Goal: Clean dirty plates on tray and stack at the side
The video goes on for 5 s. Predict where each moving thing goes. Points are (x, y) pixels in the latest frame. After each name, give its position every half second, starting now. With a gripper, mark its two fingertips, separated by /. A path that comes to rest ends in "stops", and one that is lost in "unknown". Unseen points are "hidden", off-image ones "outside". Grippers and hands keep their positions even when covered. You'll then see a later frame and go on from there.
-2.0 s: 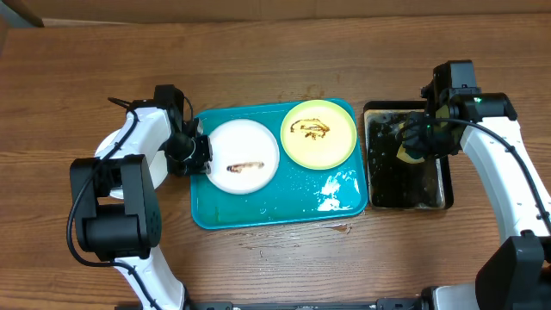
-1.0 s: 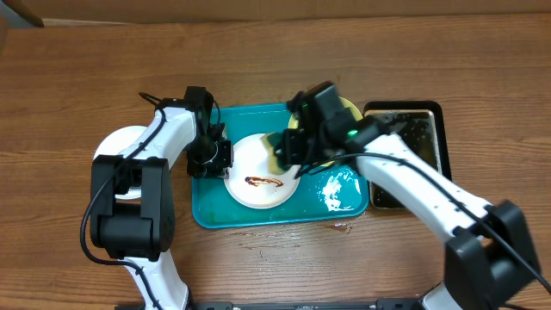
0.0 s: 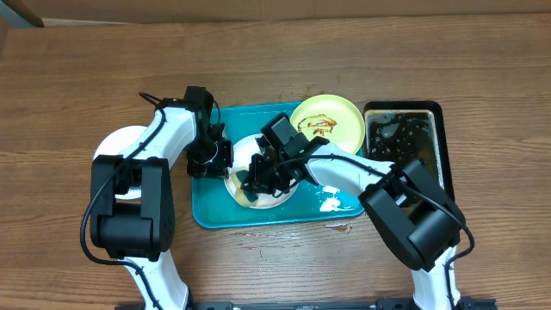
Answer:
yellow-green sponge: (246, 187) (259, 185) (274, 171) (288, 152) (341, 149) (394, 146) (391, 154) (399, 145) (402, 149) (402, 158) (403, 167)
robot's right gripper: (246, 188)/(246, 188) (262, 185)/(263, 185) (284, 174)/(285, 174) (291, 154)/(292, 153) (377, 140)/(377, 140) (396, 148)/(397, 148) (393, 155)/(394, 156) (401, 142)/(402, 143) (395, 157)/(396, 158) (414, 136)/(414, 137) (404, 168)/(405, 168)

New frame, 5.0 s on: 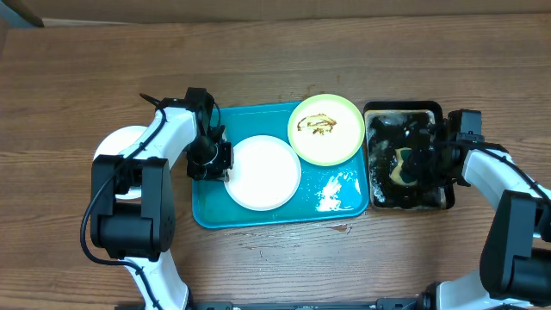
white plate: (263, 173) (237, 153) (219, 139) (235, 121) (223, 120) (138, 139) (120, 150) (132, 161) stops
robot's left gripper: (227, 180)/(227, 180) (204, 157)/(204, 157) (179, 146)/(179, 146) (201, 129)/(201, 129) (191, 129)/(191, 129) (102, 159)/(102, 159) (77, 181)/(89, 170) (144, 147)/(161, 136) (261, 116)/(292, 119) (294, 160)/(320, 154) (310, 174)/(331, 162)

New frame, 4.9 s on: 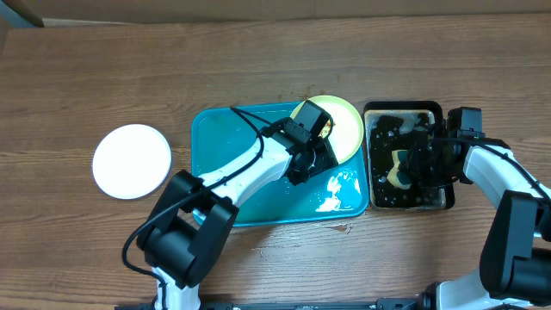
yellow plate: (326, 131) (327, 130) (327, 130) (332, 146) (299, 155) (297, 162) (295, 170) (294, 174) stops
yellow-green sponge: (399, 170) (399, 170) (399, 170) (400, 171) (401, 173) (393, 170) (385, 167) (384, 162) (389, 158) (388, 163) (387, 167)
robot's left gripper: (308, 173)/(331, 162) (315, 169)/(330, 159) (312, 168)/(326, 158) (299, 170)/(299, 170) (262, 169)/(262, 169) (257, 174)/(257, 174) stops
robot's right gripper: (401, 169)/(403, 170) (401, 169)/(403, 170) (401, 169)/(403, 170) (401, 170)/(403, 171) (403, 173)/(404, 174) (416, 155)/(417, 155) (371, 163)/(372, 163) (388, 148)/(390, 148) (386, 163)/(390, 163) (390, 149)/(393, 150) (385, 167)/(389, 168)

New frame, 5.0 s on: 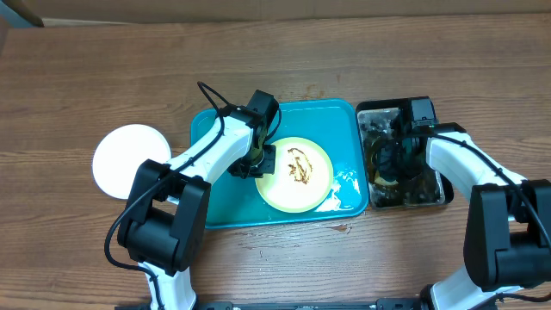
yellow-green sponge: (387, 167) (385, 147) (348, 147) (306, 159) (297, 164) (306, 166) (321, 170) (325, 174) (305, 179) (319, 172) (337, 166)
robot's right gripper: (385, 167)/(389, 168) (390, 150)/(392, 151) (340, 144)/(341, 144) (297, 160)/(297, 160) (287, 164)/(287, 164) (311, 165)/(312, 166) (323, 172)/(323, 172) (322, 173)/(323, 173) (302, 181)/(302, 181) (324, 175)/(324, 175) (340, 167)/(340, 167)

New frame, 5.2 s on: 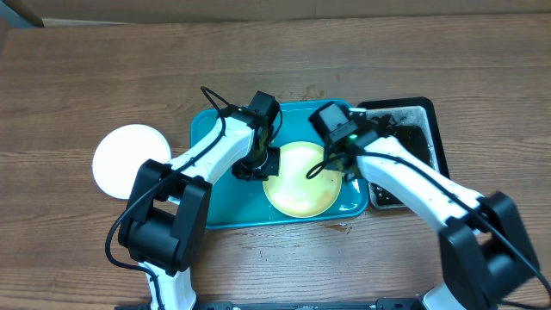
yellow plate: (302, 179) (302, 179) (284, 172) (260, 169) (244, 163) (239, 157) (249, 156) (258, 134) (249, 133) (227, 137) (205, 130)
yellow-green sponge: (344, 164) (387, 153) (398, 159) (397, 164) (392, 160) (387, 157) (385, 158) (385, 158) (387, 154) (390, 152) (388, 160)
robot's left gripper: (264, 178)/(264, 178) (264, 178)/(264, 178) (247, 173)/(247, 173) (223, 162)/(223, 162) (204, 154)/(204, 154) (208, 146)/(208, 146) (211, 147)/(211, 147) (244, 125)/(244, 125) (235, 123)/(235, 123) (190, 134)/(191, 134) (160, 141)/(160, 141)
robot's right gripper: (350, 156)/(350, 157) (396, 150)/(396, 150) (406, 153)/(407, 153) (397, 163)/(397, 163) (391, 163)/(392, 164) (388, 156)/(388, 156) (385, 160)/(386, 161) (385, 161)/(386, 161) (385, 163)/(386, 163) (392, 146)/(392, 146) (388, 163)/(390, 163)

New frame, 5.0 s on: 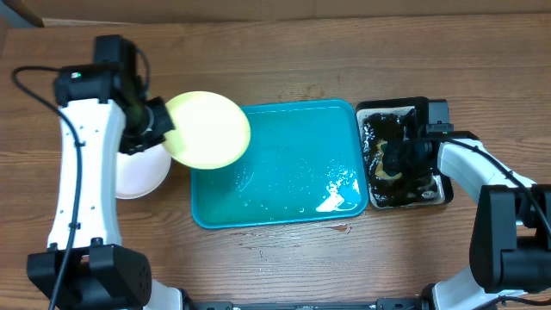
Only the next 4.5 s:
yellow plate: (205, 130) (154, 142) (134, 157) (132, 161) stops
yellow-green sponge: (388, 160) (397, 152) (400, 143) (400, 140) (399, 142) (396, 150) (394, 146) (389, 158) (387, 167) (387, 169)
robot's left gripper: (160, 141)/(160, 141) (113, 157)/(114, 157) (101, 184)/(102, 183) (113, 188)/(135, 162) (178, 177)/(214, 163) (190, 179)/(228, 168) (190, 180)/(228, 169) (190, 180)/(228, 169) (190, 180)/(228, 169) (190, 169)/(227, 159)
robot's right gripper: (388, 163)/(390, 163) (397, 135)/(400, 136) (399, 143)/(402, 144) (403, 139)/(404, 139) (390, 157)/(393, 157) (391, 169)/(393, 169) (396, 140)/(399, 140) (381, 166)/(391, 166) (383, 150)/(402, 152) (395, 134)/(414, 136)

